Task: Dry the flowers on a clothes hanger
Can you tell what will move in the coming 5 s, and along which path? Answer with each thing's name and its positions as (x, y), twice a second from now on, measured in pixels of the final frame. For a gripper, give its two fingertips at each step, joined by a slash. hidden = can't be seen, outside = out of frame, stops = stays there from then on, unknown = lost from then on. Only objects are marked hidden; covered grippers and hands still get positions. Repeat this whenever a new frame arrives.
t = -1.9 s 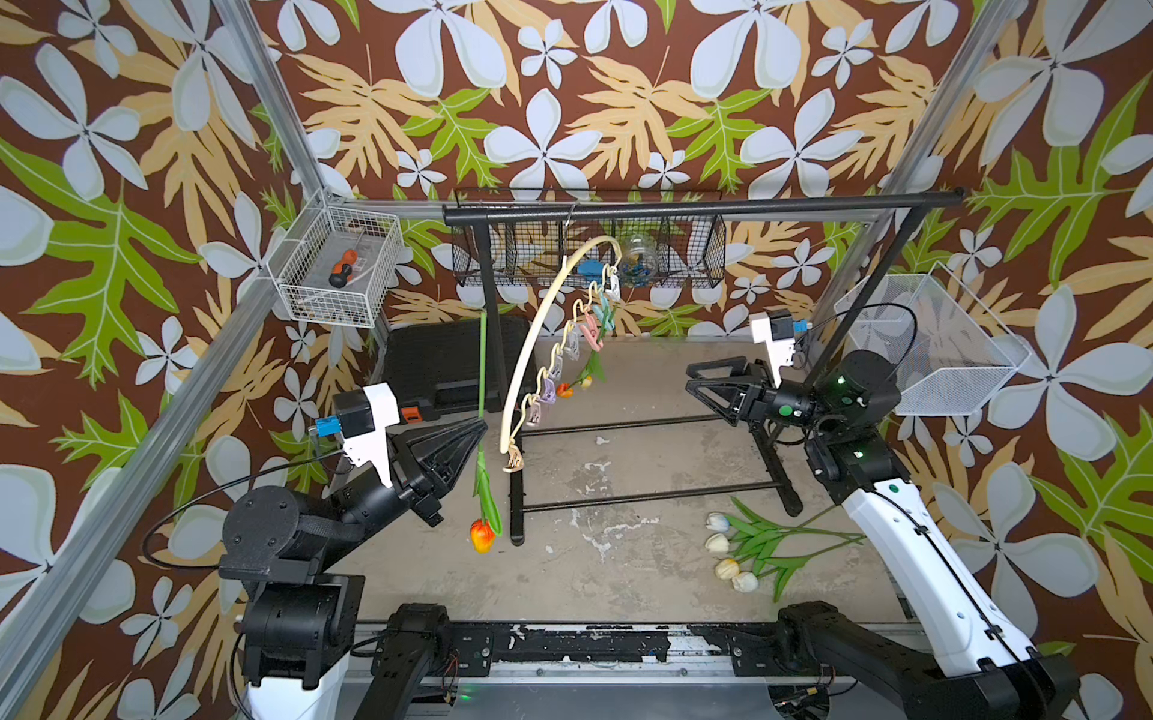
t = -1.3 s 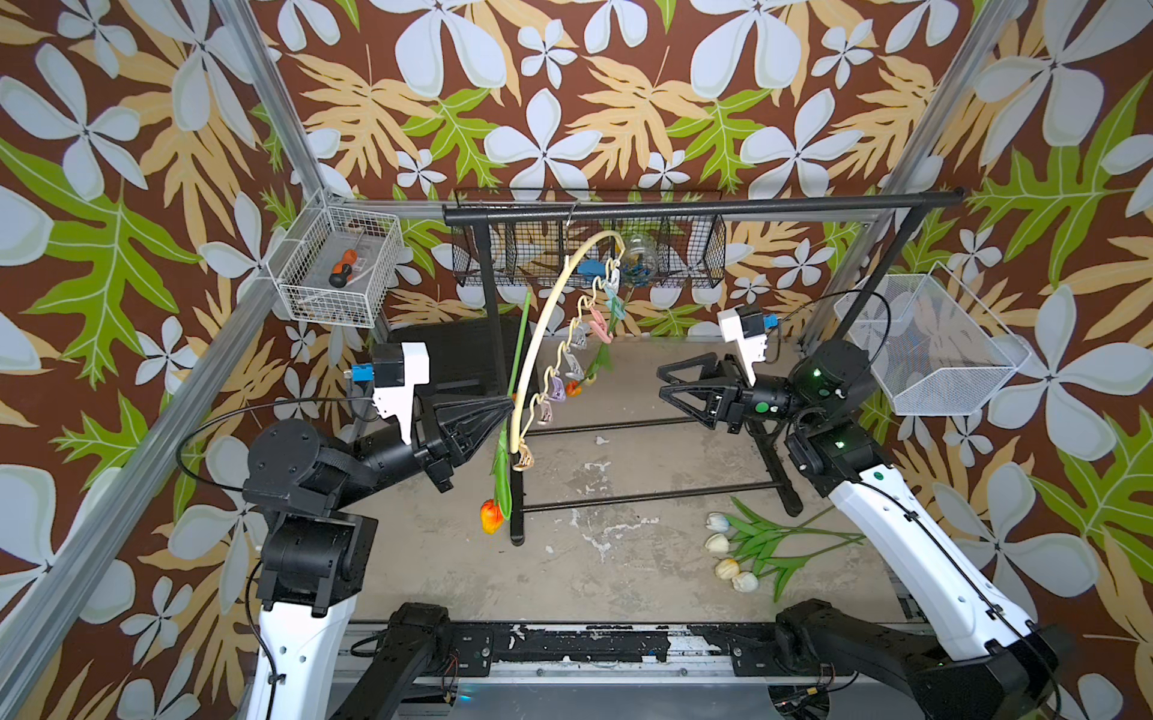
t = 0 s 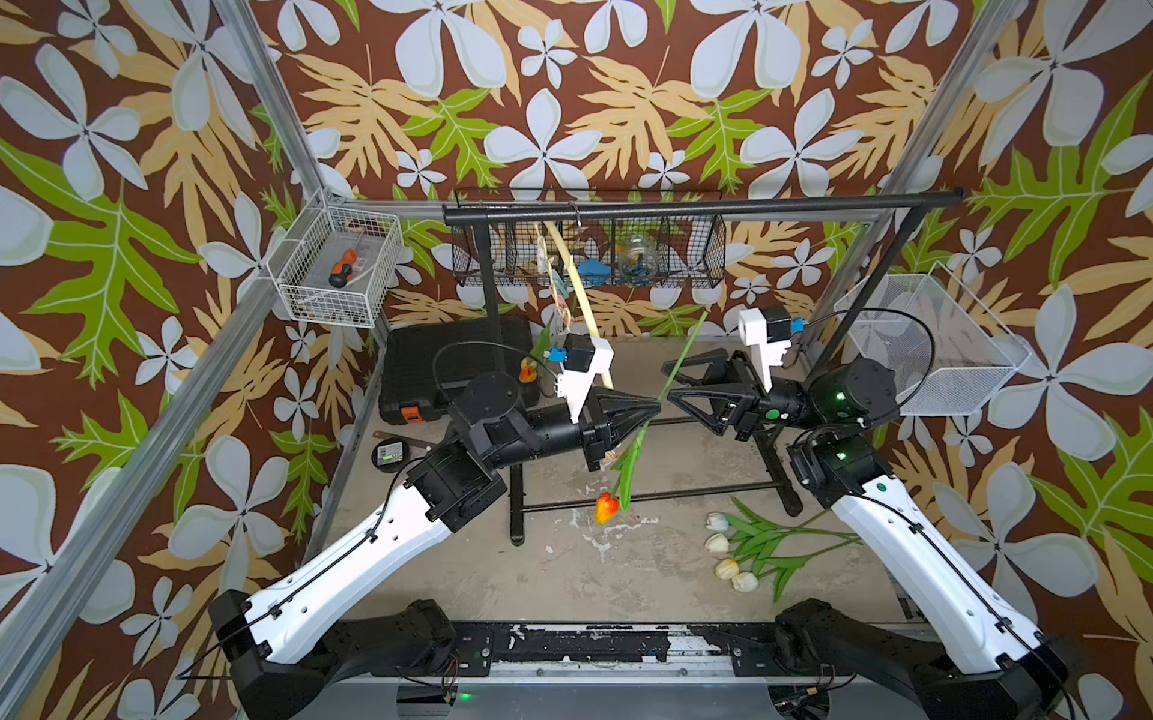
yellow clothes hanger with clips: (578, 324) (591, 326) (594, 327) (598, 328) (599, 327) (604, 324) (604, 325) (601, 327) stops
orange tulip with long stem: (643, 437) (649, 436) (680, 426) (714, 418) (783, 378) (749, 347) (700, 359) (653, 380) (621, 391) (612, 387) (608, 386)
orange tulip: (542, 347) (535, 360) (534, 363) (535, 367) (543, 366) (535, 373) (536, 373) (539, 372) (544, 370) stops
yellow tulip: (539, 335) (517, 347) (516, 349) (516, 354) (521, 355) (512, 362) (515, 362) (522, 360) (532, 355) (542, 352) (546, 351)
left gripper: (659, 403)/(659, 409) (668, 400)/(668, 405) (629, 371)/(643, 390) (582, 337)/(606, 364) (556, 322)/(569, 332) (557, 332)/(570, 342) (564, 336)/(576, 346) (571, 337)/(582, 347) stops
right gripper: (663, 369)/(667, 394) (661, 382)/(661, 389) (690, 384)/(690, 391) (722, 391)/(722, 398) (796, 354)/(794, 361) (759, 303)/(756, 309) (705, 310)/(703, 316) (654, 331)/(653, 338) (622, 341)/(622, 348) (618, 336)/(618, 343) (614, 337)/(614, 343)

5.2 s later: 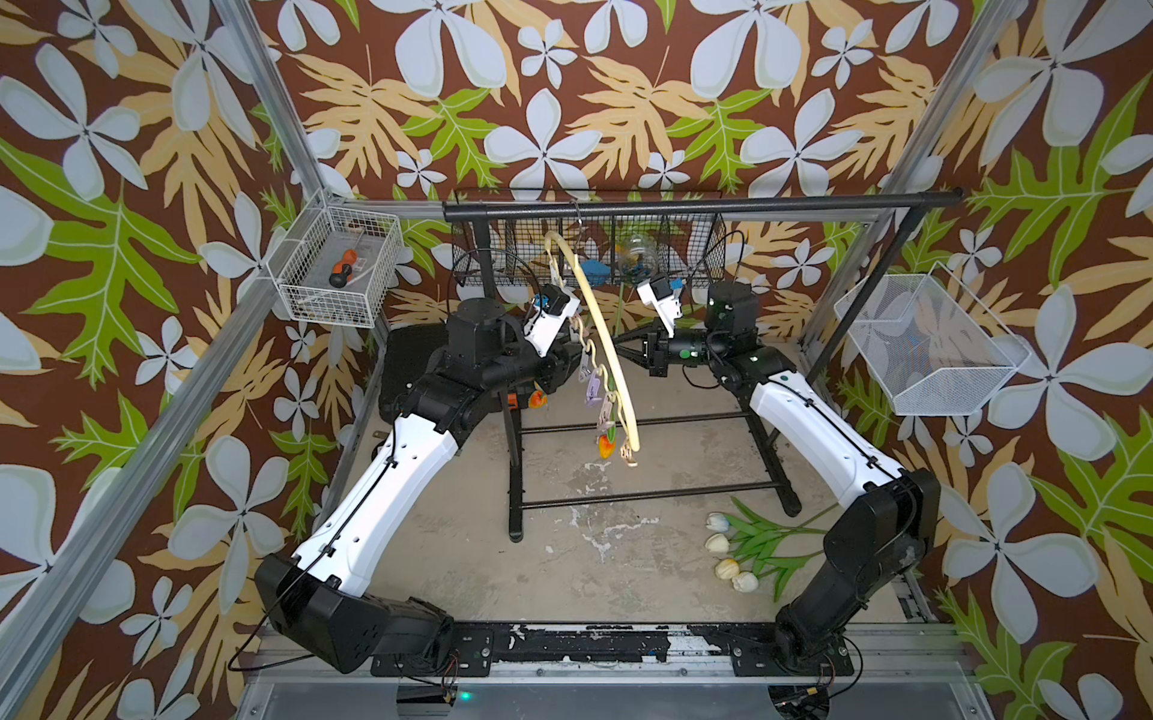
yellow clothes hanger with clips: (594, 333) (602, 337) (607, 338) (613, 338) (617, 337) (618, 336) (622, 333) (626, 327) (614, 327) (607, 333) (611, 337)
orange tulip with long stem: (607, 387) (607, 391) (604, 411) (593, 427) (580, 430) (580, 430) (580, 429) (579, 425) (577, 392) (564, 389) (576, 396)
orange tulip: (553, 365) (559, 367) (563, 367) (566, 368) (567, 369) (566, 369) (566, 375) (563, 389) (551, 374) (551, 376) (566, 365)
yellow tulip: (548, 351) (553, 353) (559, 353) (563, 353) (565, 354) (562, 351) (555, 360) (538, 376) (536, 361) (542, 355) (562, 355)
left gripper: (575, 337)/(585, 346) (580, 338)/(591, 347) (588, 336)/(598, 345) (595, 334)/(604, 343) (599, 333)/(606, 342) (600, 335)/(608, 342) (604, 336)/(611, 345) (610, 338)/(617, 349) (592, 333)/(609, 351) (569, 360)/(596, 371) (575, 412)/(598, 428)
right gripper: (612, 338)/(612, 344) (612, 340)/(612, 347) (612, 359)/(612, 365) (605, 373)/(605, 378) (589, 374)/(589, 380) (587, 374)/(587, 380) (588, 374)/(588, 379) (589, 373)/(589, 378) (606, 365)/(599, 378) (631, 364)/(627, 382) (661, 400)/(658, 412)

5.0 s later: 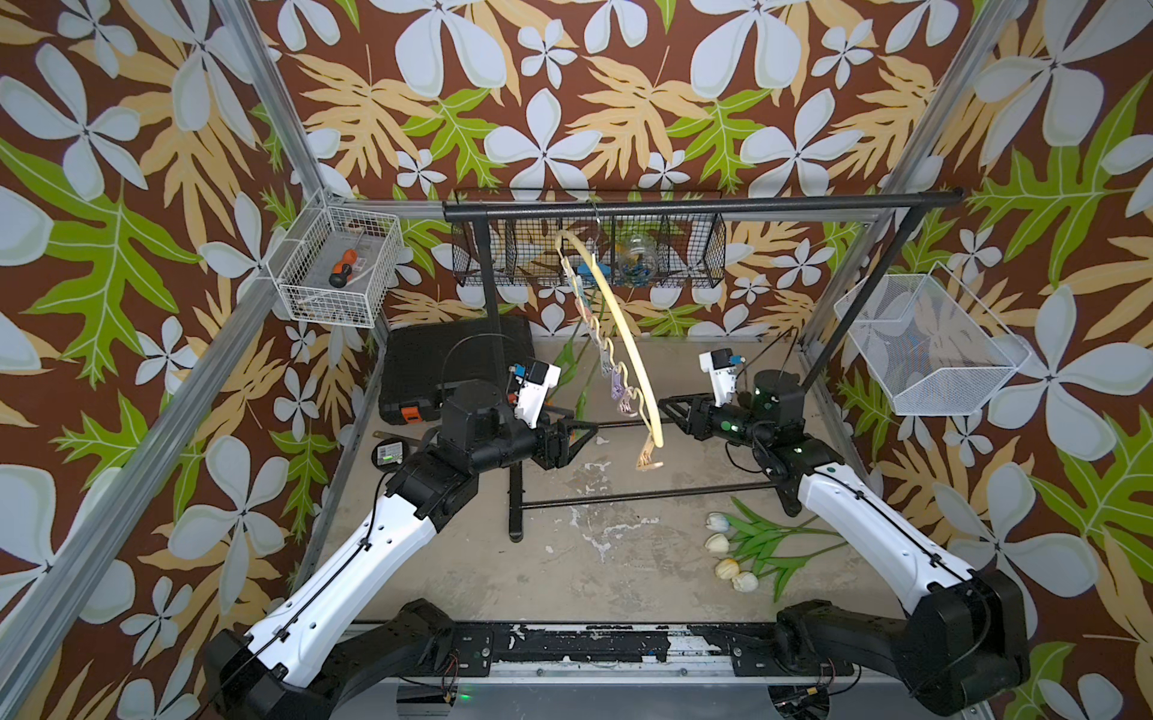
yellow clothes hanger with clips: (611, 337) (600, 337) (611, 331) (612, 320) (609, 326) (606, 331) (602, 336) (595, 338) (585, 336) (576, 332) (575, 328)
orange tulip: (566, 365) (568, 364) (560, 371) (550, 374) (555, 377) (561, 375) (568, 367) (577, 361) (593, 360) (604, 359) (607, 361)
yellow tulip: (562, 355) (566, 353) (553, 358) (524, 365) (534, 363) (548, 359) (566, 352) (581, 350) (603, 346) (616, 348) (622, 348)
white tulip: (771, 535) (771, 535) (771, 535) (771, 535) (771, 535) (771, 535) (771, 535) (774, 533) (778, 521) (778, 492) (756, 467)
left gripper: (575, 412)/(598, 428) (632, 518)/(654, 540) (694, 554)/(708, 576) (719, 556)/(731, 574) (718, 554)/(730, 572) (717, 553)/(730, 571) (717, 553)/(730, 571) (715, 550)/(727, 568) (713, 546)/(726, 565) (703, 524)/(721, 544) (663, 471)/(689, 484)
right gripper: (661, 400)/(658, 412) (710, 428)/(713, 445) (775, 452)/(769, 468) (786, 508)/(778, 520) (788, 508)/(781, 521) (788, 508)/(781, 522) (786, 509)/(779, 522) (782, 509)/(778, 516) (782, 494)/(779, 499) (786, 468)/(782, 473) (759, 438)/(757, 443)

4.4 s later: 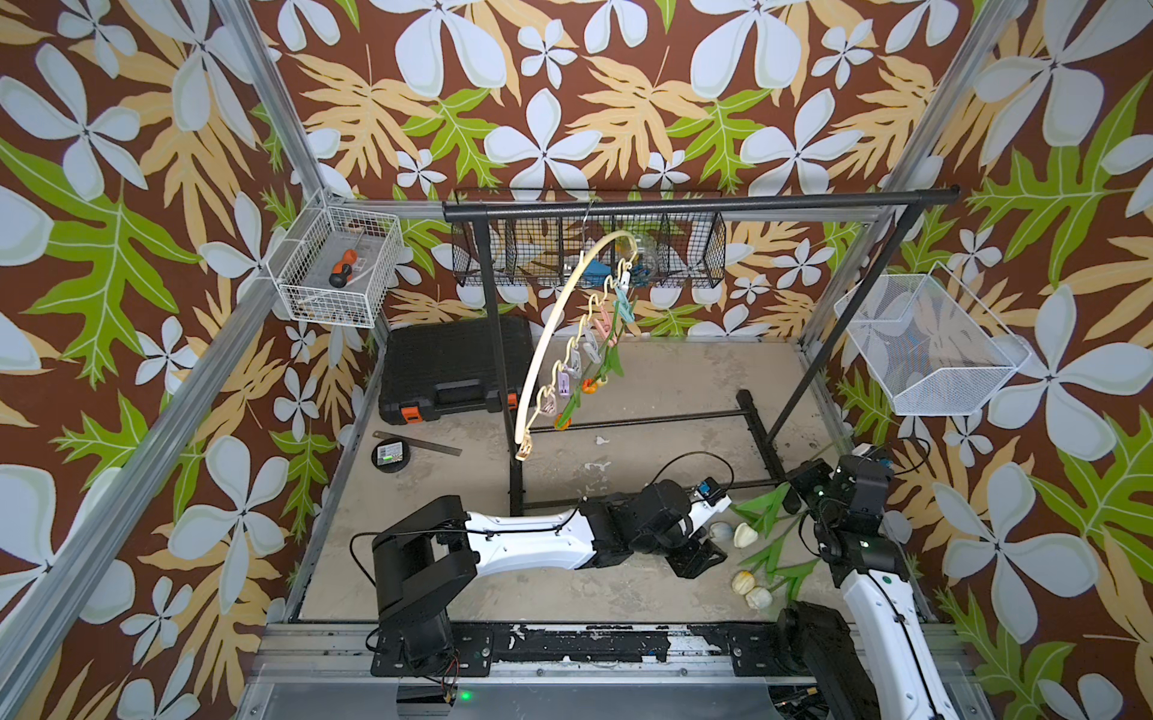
yellow clothes hanger with clips: (576, 333) (575, 329) (573, 325) (576, 330) (579, 336) (586, 337) (594, 338) (600, 338) (609, 333) stops
orange tulip: (603, 358) (607, 361) (610, 363) (609, 358) (602, 356) (593, 358) (580, 362) (569, 364) (560, 369) (556, 373) (553, 377)
yellow tulip: (614, 347) (621, 348) (627, 349) (620, 346) (611, 344) (600, 345) (585, 349) (569, 351) (553, 355) (546, 358) (538, 361)
white tulip: (782, 497) (761, 472) (739, 448) (706, 446) (692, 444) (687, 436) (676, 407) (649, 392) (640, 383) (635, 381) (631, 379)
left gripper: (712, 535)/(728, 556) (671, 481)/(696, 496) (630, 428)/(664, 435) (544, 364)/(573, 368) (503, 351)/(525, 356) (510, 363)/(529, 366) (548, 373)/(571, 376) (564, 374)/(584, 383) (580, 378)/(598, 387) (591, 370)/(609, 379) (603, 363)/(619, 372)
right gripper: (791, 473)/(787, 479) (765, 444)/(762, 449) (738, 414)/(737, 420) (700, 413)/(698, 418) (683, 417)/(681, 422) (678, 410)/(676, 416) (667, 380)/(665, 385) (638, 358)/(636, 364) (629, 353)/(629, 358) (625, 349)/(625, 354) (621, 345)/(621, 351)

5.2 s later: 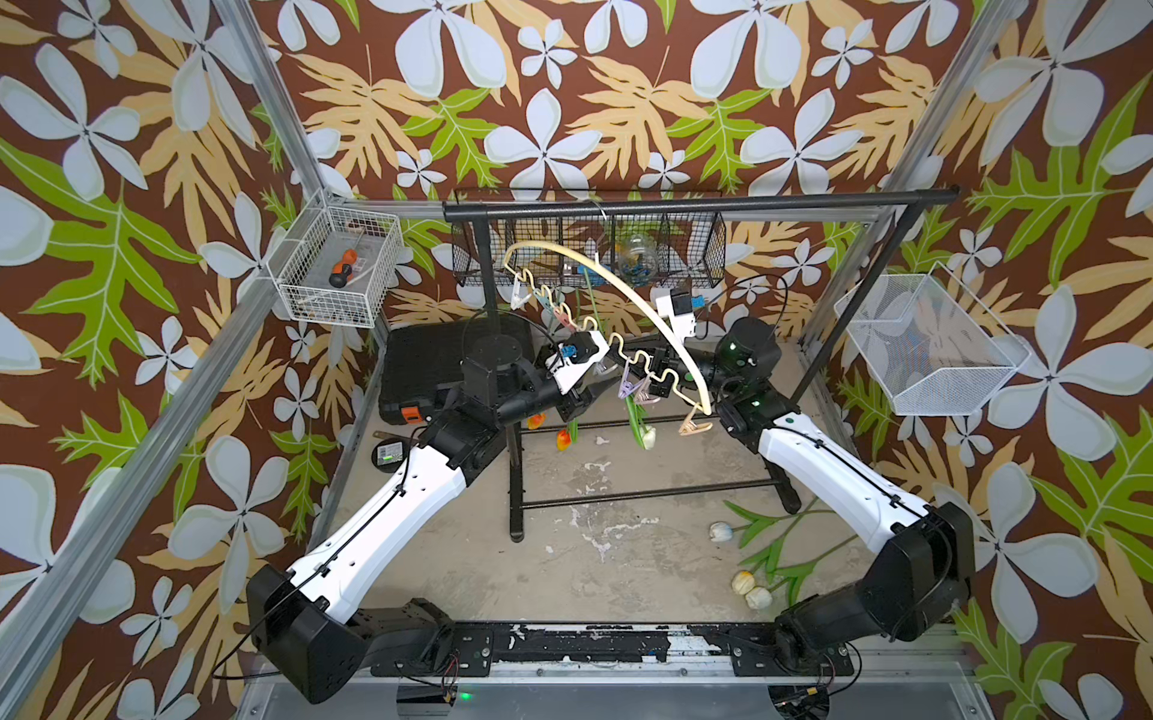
yellow clothes hanger with clips: (612, 326) (611, 327) (608, 333) (611, 335) (620, 334) (624, 331) stops
yellow tulip: (535, 362) (540, 362) (555, 355) (564, 353) (551, 358) (537, 368) (545, 376) (558, 367) (556, 364) stops
white tulip: (629, 378) (626, 377) (628, 373) (637, 378) (650, 394) (643, 419) (629, 439) (620, 445) (617, 448) stops
right gripper: (620, 344)/(620, 349) (617, 347)/(617, 352) (619, 347)/(619, 353) (628, 352)/(628, 357) (642, 363)/(642, 369) (643, 386)/(641, 391) (632, 396)/(630, 401) (622, 398)/(620, 401) stops

